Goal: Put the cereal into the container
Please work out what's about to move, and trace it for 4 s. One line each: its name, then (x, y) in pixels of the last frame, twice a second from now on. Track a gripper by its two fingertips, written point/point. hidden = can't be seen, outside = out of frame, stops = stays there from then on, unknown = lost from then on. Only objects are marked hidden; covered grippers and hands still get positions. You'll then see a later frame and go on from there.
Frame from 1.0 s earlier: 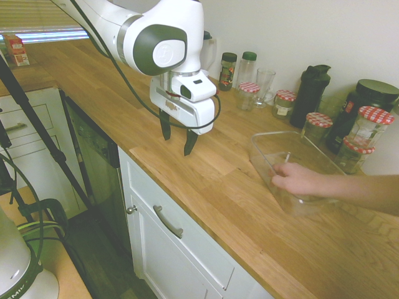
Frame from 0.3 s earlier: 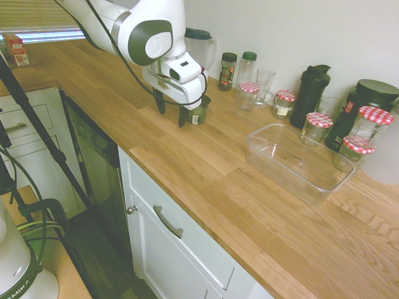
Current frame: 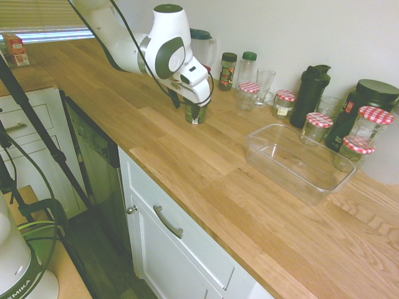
small green cereal cup: (197, 109) (196, 107) (196, 107) (204, 100) (243, 100) (281, 124) (301, 153) (298, 157) (296, 161)
gripper: (194, 118)/(178, 107) (202, 115)/(186, 107) (203, 115)/(187, 107) (203, 113)/(190, 106) (243, 95)/(229, 87) (300, 143)/(283, 132) (307, 162)/(290, 151) (304, 169)/(289, 157) (300, 173)/(284, 157)

